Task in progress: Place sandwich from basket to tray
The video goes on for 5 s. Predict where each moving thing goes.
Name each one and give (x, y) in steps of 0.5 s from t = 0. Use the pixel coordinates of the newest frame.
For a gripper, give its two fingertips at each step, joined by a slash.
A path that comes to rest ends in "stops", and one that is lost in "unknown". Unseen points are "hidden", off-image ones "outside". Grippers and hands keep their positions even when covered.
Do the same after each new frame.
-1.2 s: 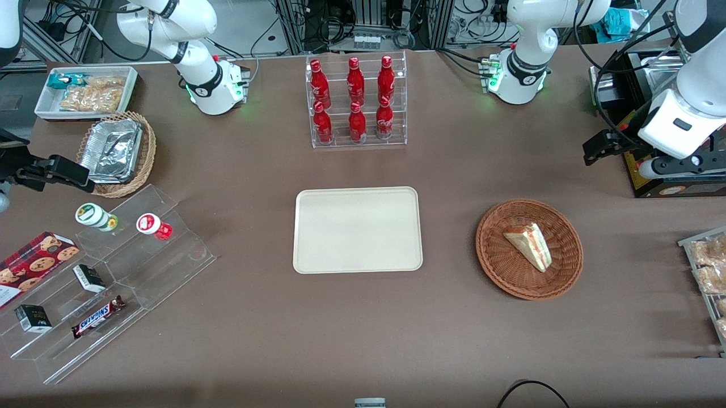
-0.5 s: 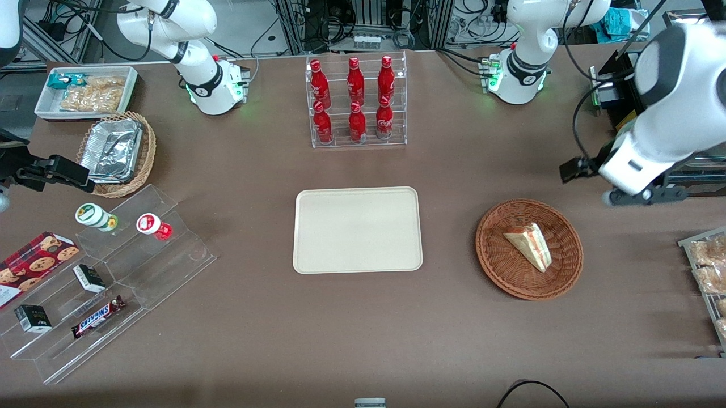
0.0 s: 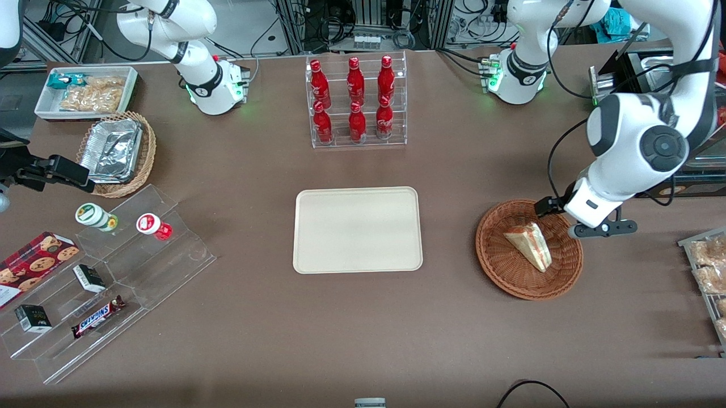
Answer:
triangular wrapped sandwich: (530, 245) (530, 245) (530, 245) (530, 245) (523, 246) (481, 246) (418, 246) (370, 232) (361, 229) stops
gripper: (541, 215)/(576, 211) (531, 229)/(560, 216) (524, 242)/(543, 221) (520, 246)/(532, 228) (525, 238)/(529, 234) (480, 230)/(486, 228) (407, 228)/(412, 228) (365, 216)/(370, 215) (357, 217)/(362, 216) (346, 218)/(371, 214) (383, 220)/(415, 209)

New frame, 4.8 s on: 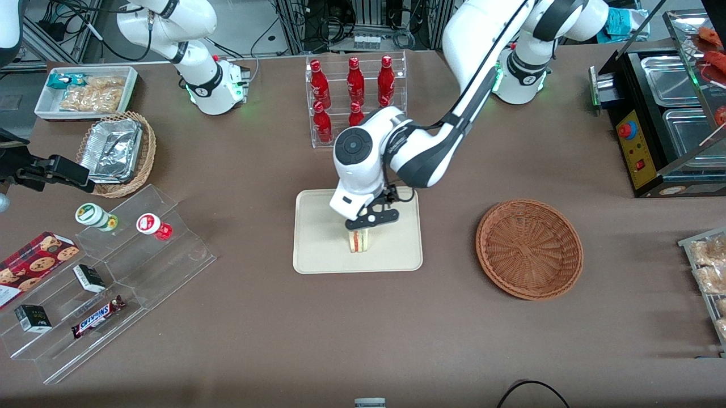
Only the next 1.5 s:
gripper: (357, 213)/(389, 206) (411, 222)/(444, 211) (477, 212)/(513, 205) (541, 177)/(580, 176)

